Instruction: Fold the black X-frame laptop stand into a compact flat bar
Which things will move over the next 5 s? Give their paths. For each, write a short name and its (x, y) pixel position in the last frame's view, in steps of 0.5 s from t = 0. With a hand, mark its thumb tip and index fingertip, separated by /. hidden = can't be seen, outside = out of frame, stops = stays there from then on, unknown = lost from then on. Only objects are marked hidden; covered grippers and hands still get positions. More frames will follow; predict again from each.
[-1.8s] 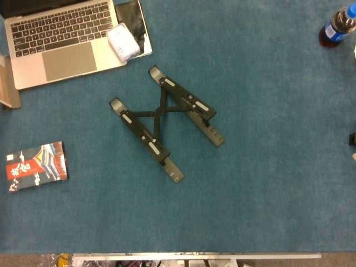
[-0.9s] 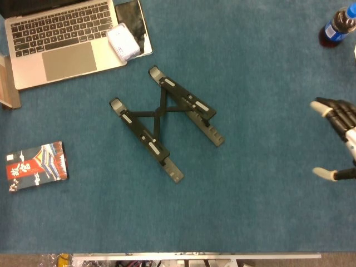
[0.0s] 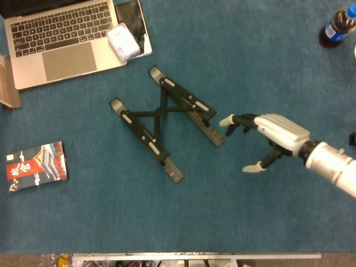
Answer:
black X-frame laptop stand: (165, 121) (164, 120) (162, 115) (160, 109) (156, 105) (152, 105) (152, 105) (152, 105) (151, 106) stops
right robot hand: (243, 170)/(220, 124) (218, 164)/(193, 122) (199, 136)/(174, 96) (179, 115)/(155, 71) (167, 101)/(144, 56) (166, 100)/(144, 53) (172, 110)/(151, 64) (176, 118)/(156, 75) (175, 121)/(155, 74) (179, 123)/(159, 68) (180, 124)/(161, 68)

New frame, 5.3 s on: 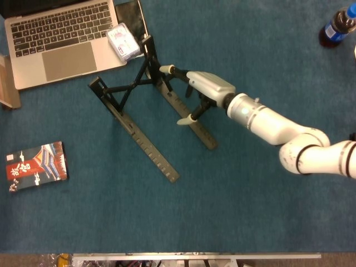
left robot hand: outside outside (9, 163)/(9, 118) (65, 176)/(81, 134) (97, 181)/(117, 138) (120, 173)/(141, 131) (128, 159)/(147, 119) (126, 149)/(142, 111) (114, 149)/(130, 111) (100, 146)/(115, 108) (93, 131)/(97, 90)
right robot hand: (177, 123)/(160, 69) (169, 118)/(154, 65) (194, 111)/(178, 53) (221, 86)/(215, 20) (231, 73)/(230, 6) (233, 71)/(231, 4) (234, 71)/(233, 5) (235, 73)/(233, 6) (234, 75)/(233, 8) (235, 77)/(233, 9) (238, 77)/(236, 7)

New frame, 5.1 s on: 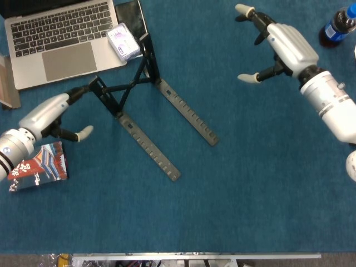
black X-frame laptop stand: (149, 106) (158, 116) (162, 123) stops
left robot hand: (92, 128)/(93, 87) (108, 148)/(123, 106) (99, 161)/(116, 120) (86, 153)/(104, 114) (86, 146)/(106, 109) (92, 146)/(112, 113) (102, 158)/(112, 130) (101, 158)/(118, 126) (109, 151)/(134, 117) (120, 145)/(145, 113) (125, 140)/(151, 109)
right robot hand: (238, 77)/(236, 7) (239, 78)/(238, 8) (235, 85)/(230, 16) (235, 105)/(218, 43) (235, 115)/(209, 61) (233, 115)/(203, 65) (235, 118)/(205, 68) (234, 119)/(200, 72) (228, 118)/(192, 76) (227, 123)/(193, 80) (224, 132)/(198, 84)

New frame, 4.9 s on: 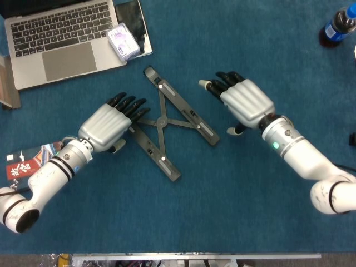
black X-frame laptop stand: (162, 123) (162, 123) (162, 123) (162, 123) (162, 123) (159, 127) (151, 134) stops
left robot hand: (124, 141)/(150, 110) (128, 139)/(154, 107) (131, 137)/(157, 106) (133, 136)/(158, 107) (134, 137)/(159, 108) (136, 139)/(162, 108) (138, 140)/(163, 108) (126, 138)/(151, 106) (105, 139)/(129, 106) (97, 138)/(120, 103) (107, 145)/(128, 110)
right robot hand: (228, 131)/(200, 83) (212, 138)/(191, 87) (208, 145)/(187, 96) (208, 147)/(187, 98) (205, 149)/(185, 101) (200, 154)/(179, 106) (194, 162)/(172, 114) (196, 161)/(173, 113) (196, 161)/(173, 112) (198, 160)/(175, 110) (197, 164)/(174, 114)

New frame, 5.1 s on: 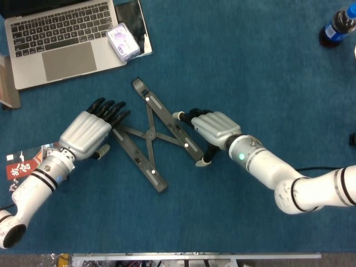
black X-frame laptop stand: (150, 135) (150, 135) (150, 135) (150, 135) (151, 137) (151, 141) stops
left robot hand: (108, 146)/(130, 112) (117, 149)/(139, 115) (120, 149)/(142, 115) (122, 149)/(144, 115) (126, 150)/(148, 117) (132, 153)/(154, 119) (127, 150)/(149, 116) (97, 142)/(118, 105) (111, 160)/(136, 126) (126, 162)/(154, 132) (139, 159)/(167, 132)
right robot hand: (196, 165)/(174, 115) (194, 166)/(171, 117) (196, 166)/(173, 117) (197, 167)/(174, 118) (195, 170)/(171, 122) (191, 175)/(166, 127) (192, 175)/(166, 127) (197, 166)/(163, 120) (214, 137)/(186, 83) (226, 127)/(203, 69) (236, 121)/(217, 61)

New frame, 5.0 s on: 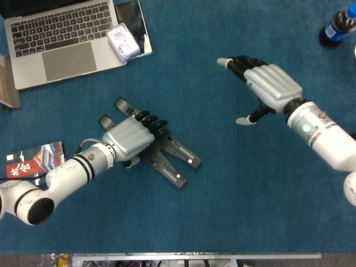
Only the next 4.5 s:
black X-frame laptop stand: (151, 143) (151, 143) (151, 143) (150, 143) (151, 146) (150, 149) stops
left robot hand: (139, 159)/(167, 132) (140, 160)/(169, 135) (142, 161)/(170, 135) (144, 160)/(169, 135) (147, 160)/(170, 135) (147, 161)/(172, 133) (139, 153)/(165, 120) (98, 136)/(115, 95) (51, 133)/(54, 87) (19, 139)/(13, 92)
right robot hand: (236, 121)/(217, 61) (236, 123)/(217, 63) (236, 124)/(217, 64) (235, 124)/(216, 65) (234, 124)/(215, 65) (235, 123)/(217, 64) (248, 119)/(234, 58) (282, 114)/(277, 51) outside outside

